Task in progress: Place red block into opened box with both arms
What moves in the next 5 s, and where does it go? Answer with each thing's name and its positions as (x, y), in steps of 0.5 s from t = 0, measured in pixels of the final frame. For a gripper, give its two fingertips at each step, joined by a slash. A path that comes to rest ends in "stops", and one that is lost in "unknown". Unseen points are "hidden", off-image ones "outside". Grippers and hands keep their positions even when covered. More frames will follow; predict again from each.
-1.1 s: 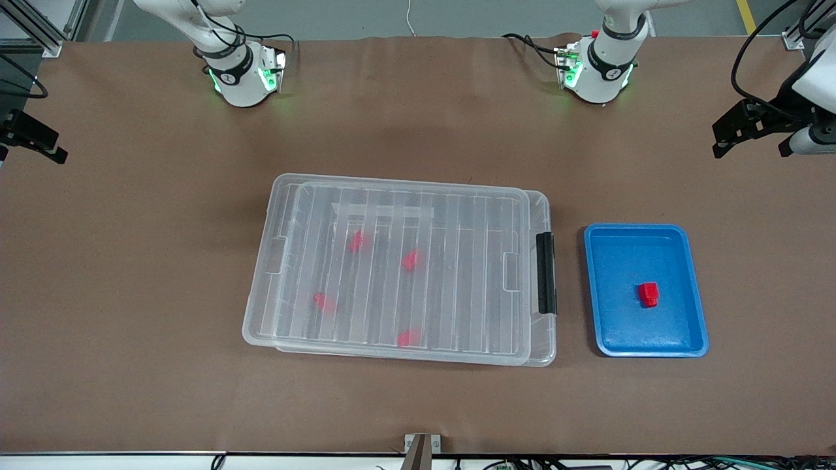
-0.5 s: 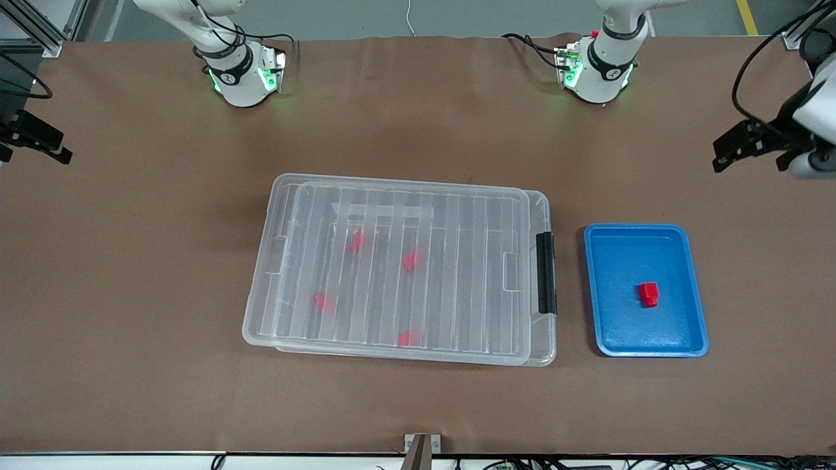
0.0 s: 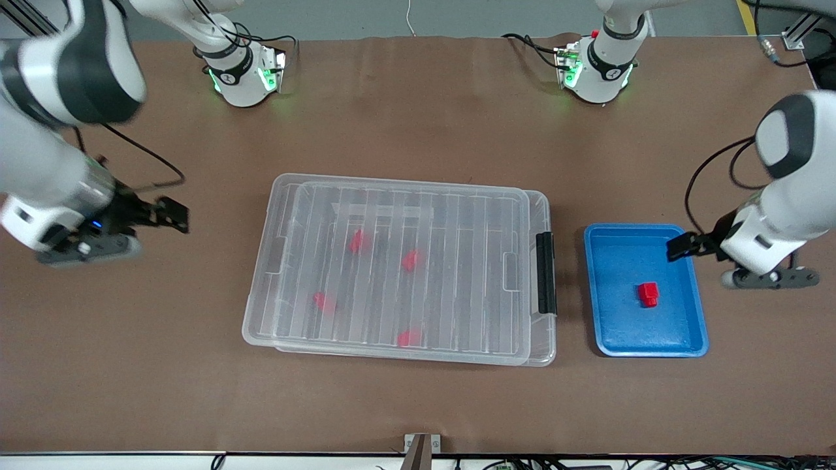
clear plastic lid: (393, 268) (393, 268) (389, 268) (358, 267) (309, 265) (306, 265) stops
red block: (648, 294) (648, 294) (648, 294) (650, 297) (645, 300) hidden hidden hidden hidden hidden (479, 286)
robot's left gripper: (671, 258)/(716, 257) (641, 295)/(678, 294) (640, 295)/(671, 293) (641, 294)/(654, 293) (625, 290)/(640, 289) (531, 257)/(547, 257) (471, 266)/(485, 268) (465, 277)/(478, 278) (467, 284)/(487, 285) (477, 286)/(518, 286) (569, 269)/(620, 260)
robot's right gripper: (136, 236)/(185, 228) (220, 268)/(260, 259) (235, 273)/(273, 264) (192, 272)/(232, 266) (138, 268)/(179, 266) (111, 271)/(156, 269) (34, 199)/(88, 201) (17, 156)/(70, 159) (16, 154)/(69, 157) (18, 154)/(71, 158) (31, 176)/(75, 174)

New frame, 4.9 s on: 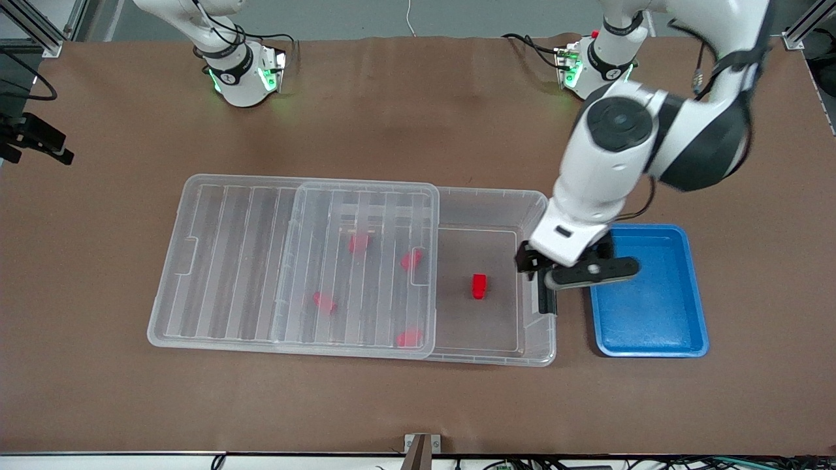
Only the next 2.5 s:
clear plastic lid: (299, 265) (299, 265) (299, 265) (330, 266) (361, 267) (393, 268)
robot's left gripper: (531, 276)/(579, 270) (672, 239)/(732, 231) (732, 178)/(793, 174) (709, 141)/(766, 141) stops
robot's right gripper: (21, 159)/(70, 161) (99, 242)/(110, 240) (151, 266)/(152, 266) (192, 267)/(192, 266) (240, 262)/(240, 262) (257, 262)/(257, 262)

